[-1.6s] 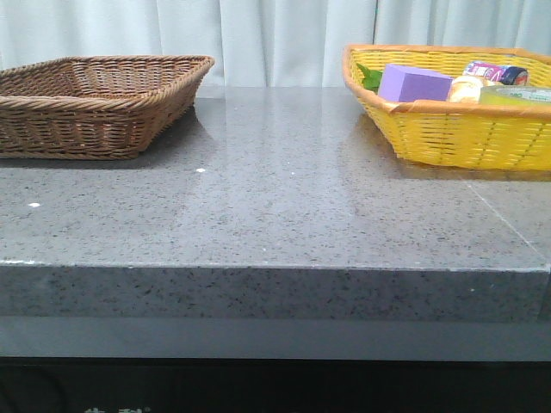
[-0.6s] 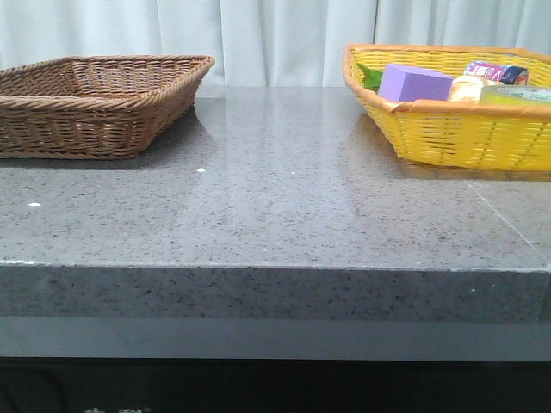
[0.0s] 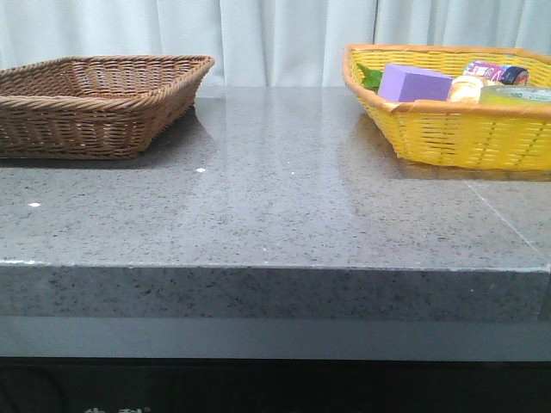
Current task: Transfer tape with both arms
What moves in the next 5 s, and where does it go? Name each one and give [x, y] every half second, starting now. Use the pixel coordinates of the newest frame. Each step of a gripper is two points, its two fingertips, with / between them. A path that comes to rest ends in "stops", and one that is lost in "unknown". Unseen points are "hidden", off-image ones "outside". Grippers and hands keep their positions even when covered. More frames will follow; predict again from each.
yellow tape roll: [525, 106] [525, 106] [525, 106] [525, 106] [525, 106] [525, 106] [523, 105] [521, 81] [496, 21] [376, 25] [270, 107]
robot's right gripper: outside outside outside outside outside outside [545, 110]/outside outside outside outside [293, 100]/[308, 94]

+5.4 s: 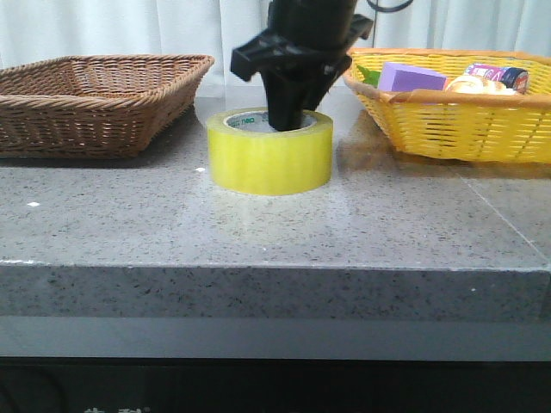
yellow tape roll: [269, 151] [269, 151] [269, 151] [269, 151] [269, 151] [269, 151] [269, 151] [267, 149] [262, 94] [200, 16] [90, 44]
robot's left gripper: outside outside outside outside outside/[162, 9] [258, 47]/[293, 59] [277, 121]/[308, 140] [278, 158]/[294, 170] [299, 104]/[309, 108] [222, 13]/[235, 14] [118, 55]/[130, 56]
robot's right gripper: [283, 122]/[303, 113] outside outside outside stops

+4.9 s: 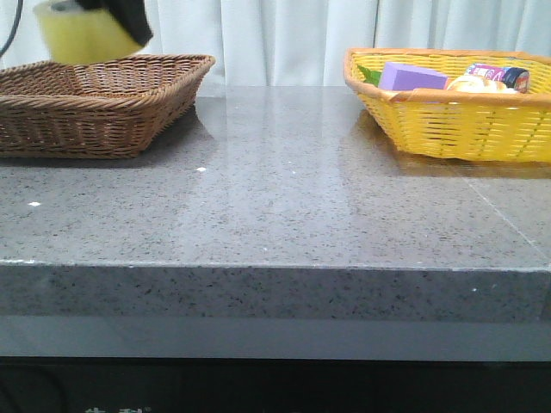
yellow tape roll: [90, 30] [91, 91] stops
robot's left gripper: [124, 32]/[137, 33] [110, 79]/[131, 81] [95, 19]/[125, 20] outside outside outside outside outside outside outside outside

